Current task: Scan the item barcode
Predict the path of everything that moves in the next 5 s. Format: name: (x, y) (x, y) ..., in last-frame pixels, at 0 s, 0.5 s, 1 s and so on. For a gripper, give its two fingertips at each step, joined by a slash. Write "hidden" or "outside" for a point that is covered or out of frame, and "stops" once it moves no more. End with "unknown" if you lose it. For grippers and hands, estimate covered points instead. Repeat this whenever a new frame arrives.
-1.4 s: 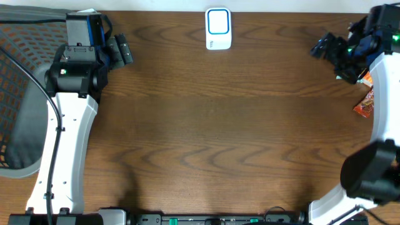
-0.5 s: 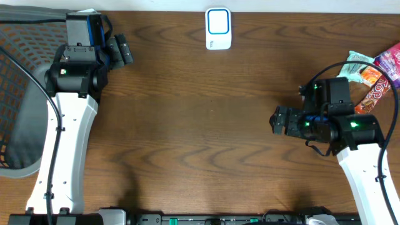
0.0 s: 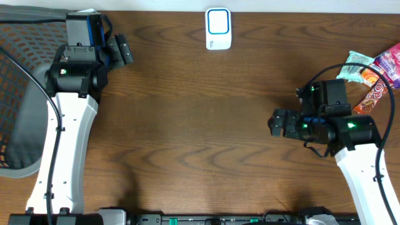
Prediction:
left gripper: (82, 52)/(127, 51) (82, 52)/(127, 51) (82, 52)/(127, 51) (82, 52)/(127, 51) (82, 52)/(127, 51) (82, 52)/(127, 51) (82, 52)/(127, 51) (82, 52)/(127, 51) (82, 52)/(127, 51) (84, 59)/(129, 58) (85, 70)/(131, 69)
right gripper: (271, 123)/(316, 122) (272, 125)/(313, 122) (272, 127)/(311, 121) (274, 129)/(310, 121) (278, 130)/(315, 123) (282, 130)/(319, 124) (285, 129)/(323, 125) stops

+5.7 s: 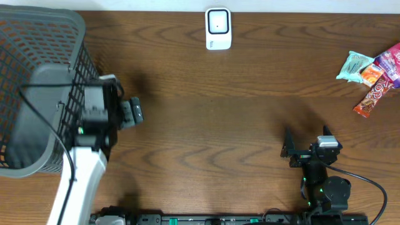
left gripper: (95, 109)/(139, 106) (102, 127)/(142, 128) stops

